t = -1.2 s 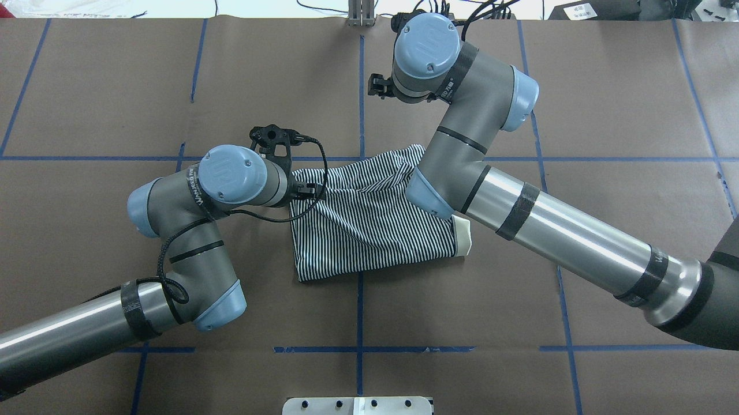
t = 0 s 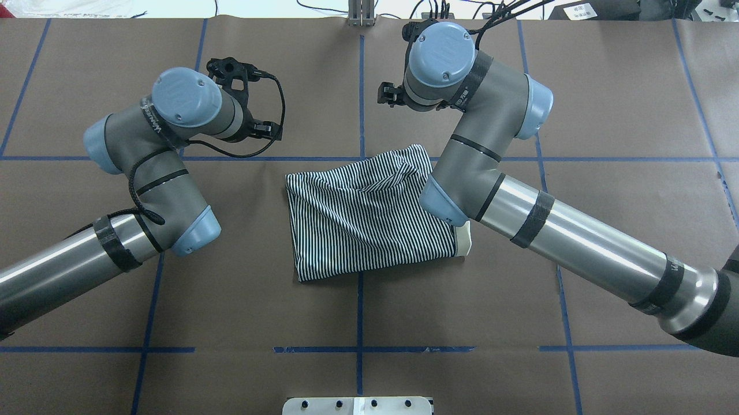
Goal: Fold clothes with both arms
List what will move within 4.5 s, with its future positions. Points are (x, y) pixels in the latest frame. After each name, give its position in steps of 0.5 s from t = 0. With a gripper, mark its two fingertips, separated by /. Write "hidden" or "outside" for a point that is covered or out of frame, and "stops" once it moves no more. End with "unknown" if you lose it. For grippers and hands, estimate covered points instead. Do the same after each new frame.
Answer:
robot's left gripper: (232, 129)/(272, 135) (195, 109)/(236, 122) (71, 75)/(110, 101) outside outside outside outside stops
robot's right gripper: (395, 103)/(436, 105) (458, 99)/(500, 97) (619, 106)/(660, 93) outside outside outside outside outside stops

